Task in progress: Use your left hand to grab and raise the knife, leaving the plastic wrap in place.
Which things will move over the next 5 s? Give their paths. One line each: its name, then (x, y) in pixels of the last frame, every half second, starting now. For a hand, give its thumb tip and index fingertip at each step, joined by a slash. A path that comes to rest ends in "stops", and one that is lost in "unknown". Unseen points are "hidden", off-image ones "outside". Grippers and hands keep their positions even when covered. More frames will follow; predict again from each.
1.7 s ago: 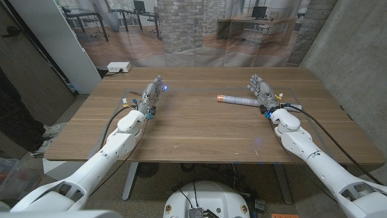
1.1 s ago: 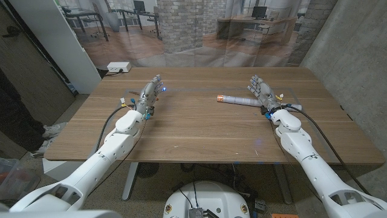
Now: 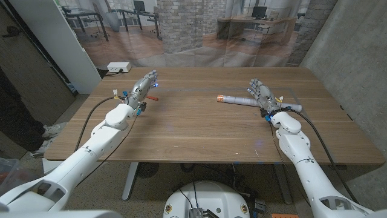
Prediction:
left robot hand: (156, 79)/(155, 71) (155, 77)/(156, 68) (154, 74)/(156, 66) (153, 72)/(157, 64) (152, 71)/(158, 64) (152, 69)/(159, 63) (153, 69)/(159, 65) (154, 71)/(160, 66) (156, 75)/(160, 68) (157, 79)/(160, 70) (156, 82)/(160, 71)

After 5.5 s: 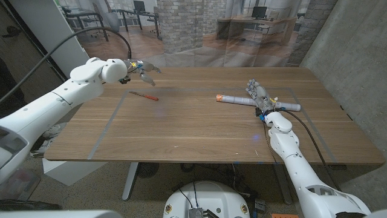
left robot hand: (154, 85)/(160, 73) (154, 87)/(161, 73) (153, 88)/(161, 74) (151, 88)/(159, 75) (151, 90)/(158, 77) (151, 91)/(157, 79) (152, 93)/(157, 82) (152, 96)/(158, 85) (152, 97)/(157, 87) stops

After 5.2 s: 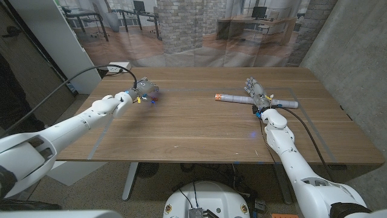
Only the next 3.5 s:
knife with orange handle: (144, 96) (144, 96) (144, 96) (144, 96) (144, 95) (144, 97) (146, 93) (149, 87)
left robot hand: (152, 99)/(158, 91) (152, 101)/(159, 93) (152, 102)/(160, 95) (152, 101)/(159, 97) (152, 101)/(158, 97) (153, 102)/(159, 98) (155, 97)/(160, 93) (157, 90)/(161, 85)

